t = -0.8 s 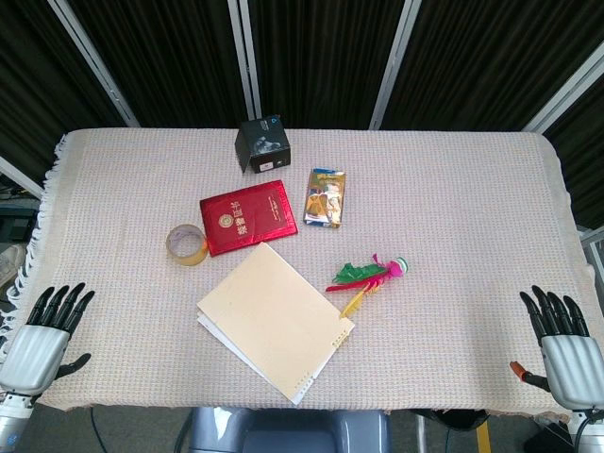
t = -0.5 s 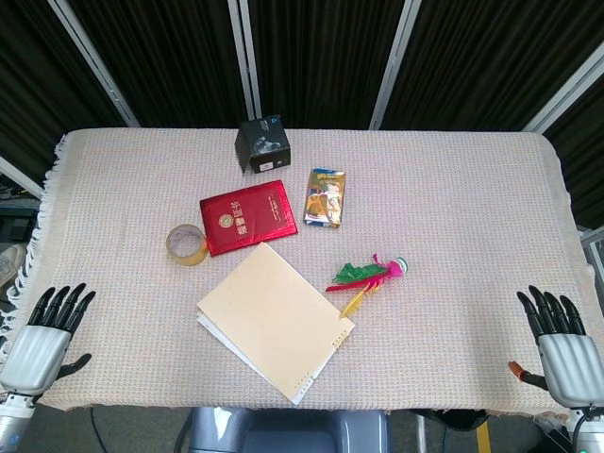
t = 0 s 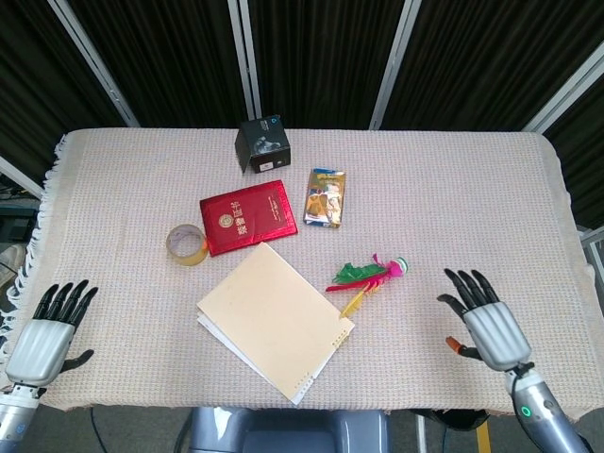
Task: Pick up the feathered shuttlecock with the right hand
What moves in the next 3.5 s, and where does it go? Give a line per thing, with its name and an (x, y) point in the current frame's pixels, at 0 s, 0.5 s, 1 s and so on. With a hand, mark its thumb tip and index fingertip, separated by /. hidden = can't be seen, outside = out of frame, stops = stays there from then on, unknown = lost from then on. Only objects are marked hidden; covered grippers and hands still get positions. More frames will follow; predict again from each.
colorful feathered shuttlecock: (368, 278) (368, 278) (368, 278) (367, 279) (367, 278) (378, 272) (418, 264) (427, 261)
left robot hand: (92, 352)/(97, 288) (92, 345)/(94, 282) (85, 338)/(83, 275) (84, 337)/(83, 274) (85, 336)/(84, 273) (88, 338)/(89, 275) (92, 342)/(94, 279) (95, 348)/(98, 284)
right robot hand: (448, 340)/(438, 298) (391, 320)/(378, 281) (369, 293)/(352, 257) (366, 292)/(352, 262) (364, 290)/(353, 266) (376, 279)/(368, 258) (416, 269)/(407, 245) (436, 269)/(422, 253)

